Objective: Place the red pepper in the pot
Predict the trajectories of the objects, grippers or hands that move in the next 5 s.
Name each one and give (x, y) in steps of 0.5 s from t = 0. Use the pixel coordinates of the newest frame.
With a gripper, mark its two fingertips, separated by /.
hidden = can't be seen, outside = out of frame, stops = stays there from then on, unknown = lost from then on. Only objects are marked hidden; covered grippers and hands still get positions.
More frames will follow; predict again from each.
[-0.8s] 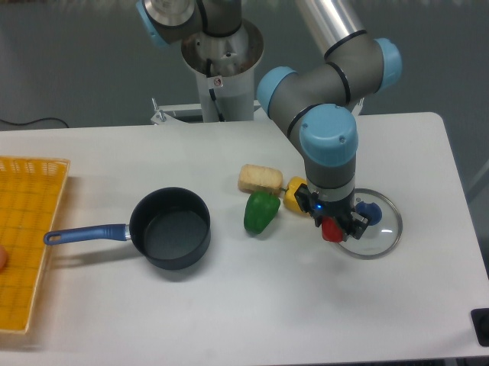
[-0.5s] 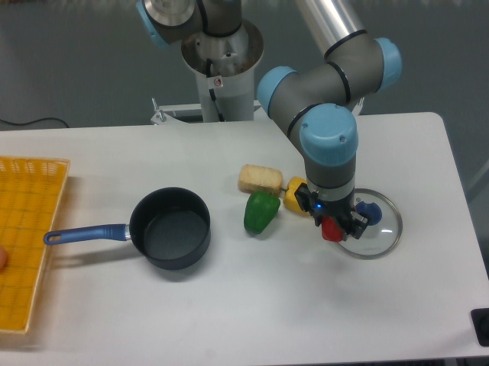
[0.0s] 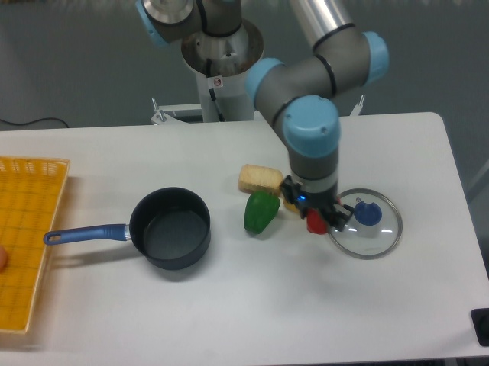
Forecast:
red pepper: (319, 218) (253, 205) (183, 207) (176, 214) (174, 220) (175, 223) (177, 225) (178, 226) (180, 227) stops
gripper: (320, 224)/(318, 223) (251, 209)/(248, 208) (179, 216)/(177, 215) (171, 223)/(169, 221) (171, 231)/(168, 230) (173, 231)/(170, 229) (175, 234)/(172, 233) (177, 235)/(171, 232) (185, 237)/(168, 229) (187, 238)/(167, 228) (190, 239)/(163, 226)

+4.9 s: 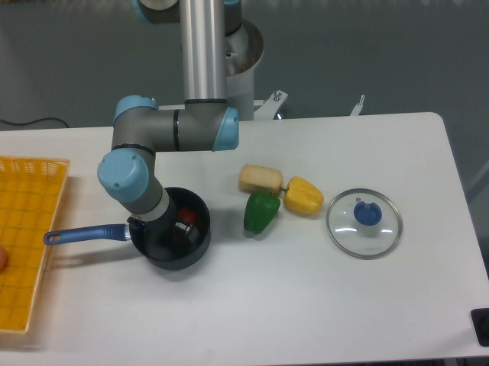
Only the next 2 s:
red pepper: (183, 226) (177, 236) (173, 243) stops
gripper: (190, 239)/(164, 226) (190, 240)/(160, 226) (190, 240)/(158, 225) (192, 239)/(158, 223) (225, 231)/(189, 213)

